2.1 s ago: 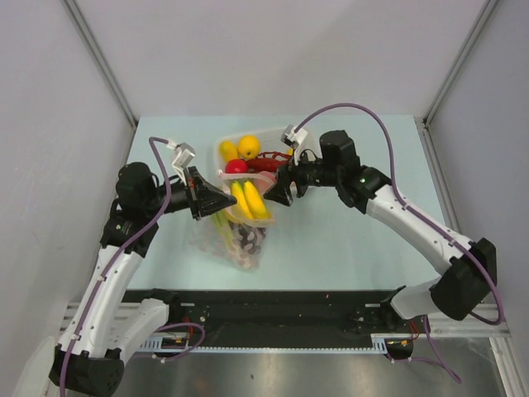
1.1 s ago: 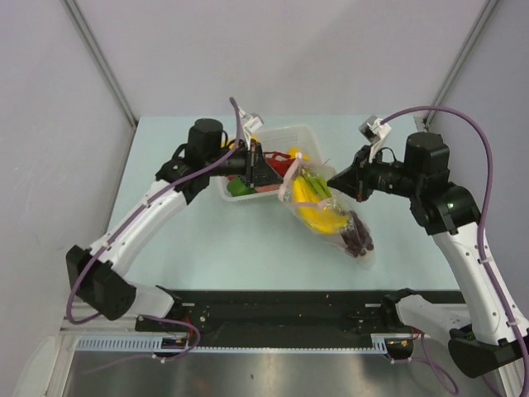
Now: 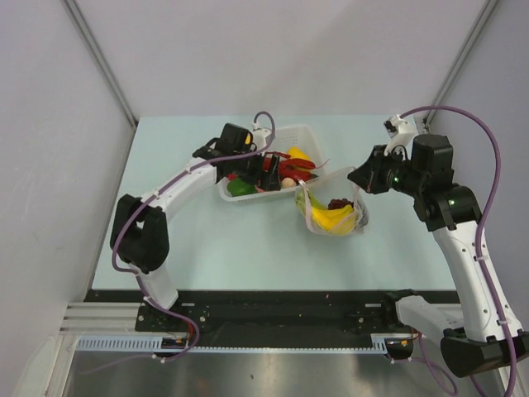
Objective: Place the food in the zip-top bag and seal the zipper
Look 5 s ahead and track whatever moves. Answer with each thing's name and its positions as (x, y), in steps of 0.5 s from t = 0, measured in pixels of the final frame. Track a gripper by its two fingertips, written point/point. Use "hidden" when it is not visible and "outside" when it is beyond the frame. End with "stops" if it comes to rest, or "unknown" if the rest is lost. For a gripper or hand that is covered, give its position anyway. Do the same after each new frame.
clear zip-top bag: (332, 204) (333, 212) (330, 210) (330, 201) (333, 196) stops
pink peach: (265, 182) (265, 182) (275, 166) (313, 167) (336, 179) (336, 187) stops
yellow-orange round fruit: (249, 147) hidden hidden hidden hidden (249, 147) (249, 147) (249, 147) hidden (273, 124) (328, 164)
yellow banana bunch: (331, 218) (336, 224) (331, 223) (330, 213) (329, 206) stops
green celery stalks: (309, 203) (308, 214) (305, 215) (305, 204) (310, 193) (313, 186) stops
robot's left gripper: (261, 179)/(280, 188) (259, 181)/(281, 188) (266, 172)/(277, 177) (304, 152)/(311, 168) (323, 166)/(336, 187) (250, 113)/(274, 121) (240, 141)/(263, 147) (241, 148)/(264, 153) (243, 145)/(262, 149) (258, 116)/(275, 123) (320, 159)/(328, 177)
robot's right gripper: (350, 175)/(350, 175) (351, 183)/(351, 183) (342, 180)/(342, 180) (341, 170)/(341, 170) (346, 164)/(346, 164) (351, 163)/(351, 163) stops

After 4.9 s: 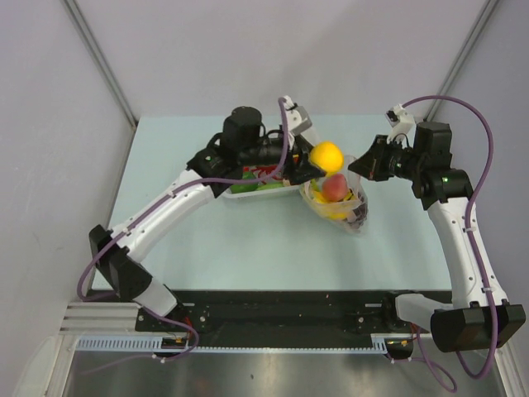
clear zip-top bag: (334, 192) (336, 195) (329, 209) (331, 217) (330, 216) (327, 212) (319, 210) (319, 210) (319, 211) (318, 212) (312, 214)
pink peach: (335, 188) (336, 186) (328, 200) (323, 210) (322, 209) (320, 207) (312, 205) (311, 206) stops
yellow-orange round fruit: (326, 158) (333, 196) (337, 214) (339, 222) (338, 221) (339, 218) (338, 210) (338, 209) (339, 210) (337, 209) (334, 210)
yellow banana bunch: (331, 205) (331, 209) (326, 225) (328, 235) (328, 234) (324, 230) (316, 225) (316, 224) (316, 225) (315, 225) (311, 226)
purple grape bunch: (355, 213) (355, 213) (350, 211) (343, 209) (343, 209) (341, 208) hidden hidden hidden hidden (304, 231)
green celery stalks: (314, 188) (313, 201) (305, 215) (309, 231) (309, 230) (304, 226) (295, 218) (295, 217) (294, 217) (293, 219) (289, 219)
robot's left gripper: (317, 153)/(325, 171) (315, 167)/(325, 192) (273, 159)/(277, 189) (304, 193)/(300, 224) (308, 203)/(305, 231) (304, 212)/(304, 212) (301, 197)/(301, 197) (301, 195)/(301, 195) (302, 195)/(302, 195) (298, 197)/(298, 197) (294, 196)/(294, 196)
robot's right gripper: (350, 166)/(350, 166) (347, 170)/(347, 170) (343, 180)/(343, 180) (343, 183)/(343, 183) (343, 182)/(343, 182) (338, 181)/(339, 180) (323, 180)/(334, 150) (304, 187)/(305, 173) (298, 194)/(298, 182) (301, 189)/(300, 189) (310, 190)/(310, 190)

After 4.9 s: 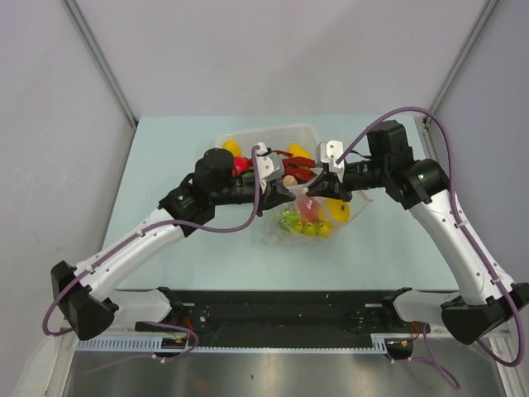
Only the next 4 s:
clear zip-top bag: (312, 214) (311, 215) (308, 216) (299, 215) (294, 219) (290, 239) (293, 251) (297, 256) (298, 256)
pink peach: (308, 208) (305, 206) (302, 206) (296, 204) (290, 208) (281, 228) (279, 245) (296, 261) (298, 263)
yellow-orange round fruit: (335, 210) (333, 208) (331, 207) (322, 206) (316, 210) (306, 232) (301, 253) (316, 279) (320, 282)
yellow banana bunch: (312, 227) (309, 224) (308, 223) (299, 222) (292, 226) (286, 251) (284, 264) (293, 263) (294, 264)
green celery stalks: (289, 219) (288, 218) (285, 218) (275, 215) (269, 219) (265, 246) (268, 259) (272, 252) (273, 251)
robot's left gripper: (295, 196)/(295, 196) (295, 183)/(298, 199) (292, 190)/(292, 190) (268, 192)/(268, 192) (259, 193)/(259, 193) (258, 235)/(258, 235) (263, 252)/(263, 252) (256, 231)/(255, 261) (236, 153)/(256, 170)
robot's right gripper: (308, 190)/(308, 190) (307, 189)/(307, 188) (307, 190)/(307, 190) (337, 193)/(338, 193) (358, 197)/(358, 197) (347, 229)/(347, 228) (332, 249)/(332, 249) (341, 264)/(338, 236) (343, 194)/(362, 176)

